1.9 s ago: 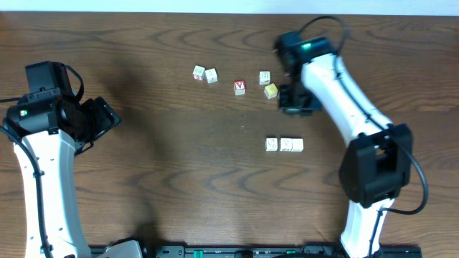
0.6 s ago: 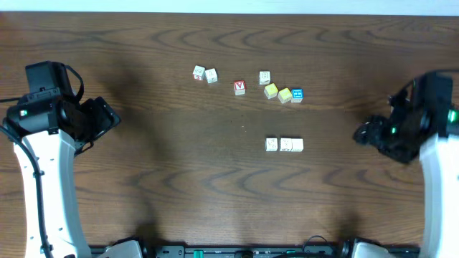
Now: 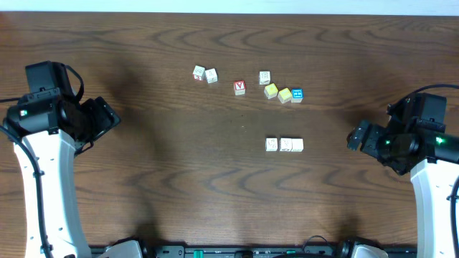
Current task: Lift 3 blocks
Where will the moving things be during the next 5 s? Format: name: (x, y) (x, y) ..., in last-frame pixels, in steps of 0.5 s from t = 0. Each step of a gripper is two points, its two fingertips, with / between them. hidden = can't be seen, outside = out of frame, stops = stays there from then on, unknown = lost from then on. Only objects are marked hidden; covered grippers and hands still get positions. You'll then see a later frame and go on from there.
robot's left gripper: (83, 141)/(111, 119) (83, 141)/(111, 119) (83, 128)/(109, 106) (166, 130)/(183, 122) (217, 139)/(218, 139) (235, 151)/(236, 151) (219, 141)/(220, 141) (227, 132)/(228, 131) (237, 135)/(238, 135) (253, 145)/(254, 145) (249, 142)/(250, 142)
robot's right gripper: (349, 137)/(384, 153) (338, 134)/(365, 147) (333, 133)/(362, 147) (332, 138)/(354, 149) (336, 140)/(344, 145) (328, 150)/(330, 151) (330, 136)/(331, 136) (328, 134)/(333, 137) (332, 133)/(332, 133) (318, 130)/(318, 130) (318, 131)/(318, 131)

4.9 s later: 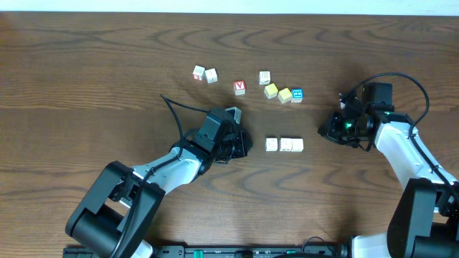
robot's left gripper: (250, 143)/(251, 143) (251, 136)/(252, 136) (252, 139)/(253, 139) (257, 143)/(258, 143) stops
robot's right gripper: (319, 131)/(319, 131) (318, 133)/(318, 133) (319, 135)/(319, 135) (318, 142)/(318, 142) (311, 141)/(311, 141) (308, 141)/(308, 141) (304, 144)/(304, 144) stops

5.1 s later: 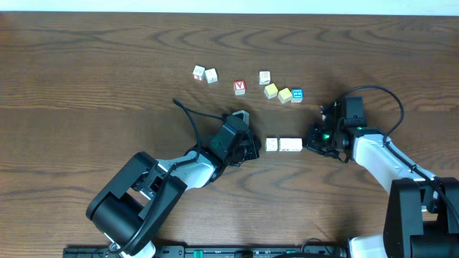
robot's left gripper: (259, 144)/(260, 143) (262, 144)/(263, 144) (257, 142)/(257, 142) (256, 121)/(257, 121) (263, 131)/(264, 132) (277, 115)/(278, 116) (277, 128)/(278, 128) (280, 131)/(281, 131) (275, 130)/(276, 130) stops

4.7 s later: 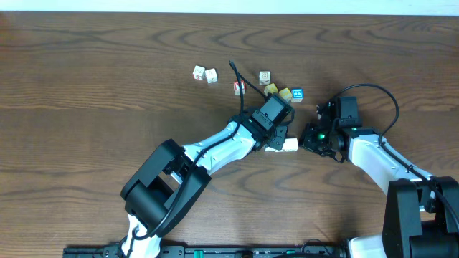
robot's left gripper: (275, 133)/(276, 133) (274, 133)/(275, 133) (274, 133)/(275, 133) (268, 125)/(269, 125) (220, 123)/(221, 123) (240, 145)/(241, 144) (248, 149)/(249, 149) (250, 148)/(251, 148) (249, 146)/(250, 145) (251, 146)/(252, 146) (253, 144)/(254, 144)

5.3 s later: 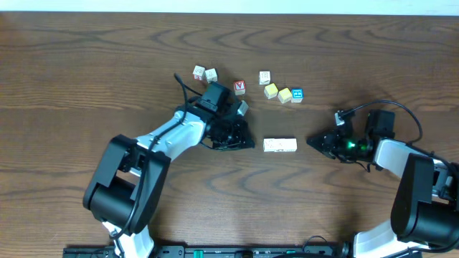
robot's left gripper: (252, 145)/(253, 144) (246, 140)/(246, 140) (249, 146)/(250, 145) (255, 151)/(256, 150) (255, 144)/(256, 144) (258, 144)/(259, 144) (259, 148)/(259, 148) (261, 146)/(262, 146) stops
robot's right gripper: (308, 141)/(308, 141) (306, 140)/(306, 140) (305, 141)/(305, 141) (300, 143)/(300, 143) (299, 142)/(299, 142) (297, 143)/(297, 143) stops

